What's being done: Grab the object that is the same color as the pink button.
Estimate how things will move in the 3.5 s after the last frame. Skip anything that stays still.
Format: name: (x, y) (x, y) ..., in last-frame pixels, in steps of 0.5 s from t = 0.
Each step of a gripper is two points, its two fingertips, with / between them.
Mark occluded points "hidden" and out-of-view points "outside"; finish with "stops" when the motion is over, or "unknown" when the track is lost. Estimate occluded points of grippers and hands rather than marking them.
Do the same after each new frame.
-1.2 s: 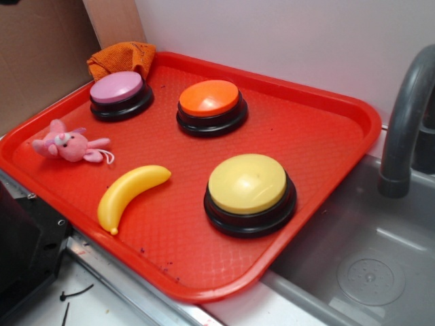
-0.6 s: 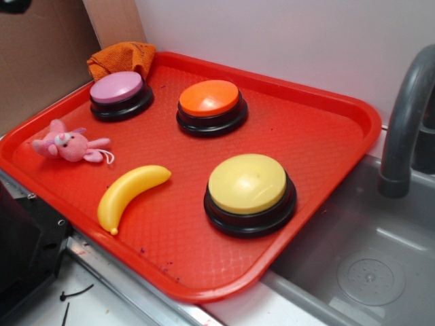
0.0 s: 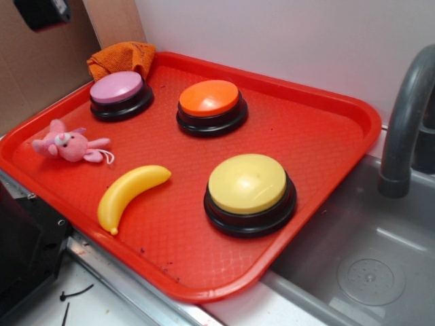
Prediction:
pink plush bunny: (71, 145) (71, 145) (71, 145) (71, 145) (70, 138) (73, 123) (91, 78) (87, 42)
robot's right gripper: outside/(53, 23) (9, 96)/(65, 66) (27, 135)/(72, 104) (46, 156)/(85, 127) (56, 162)/(88, 138) (60, 136)/(89, 124) (90, 92)/(123, 89) (87, 38)/(116, 39)

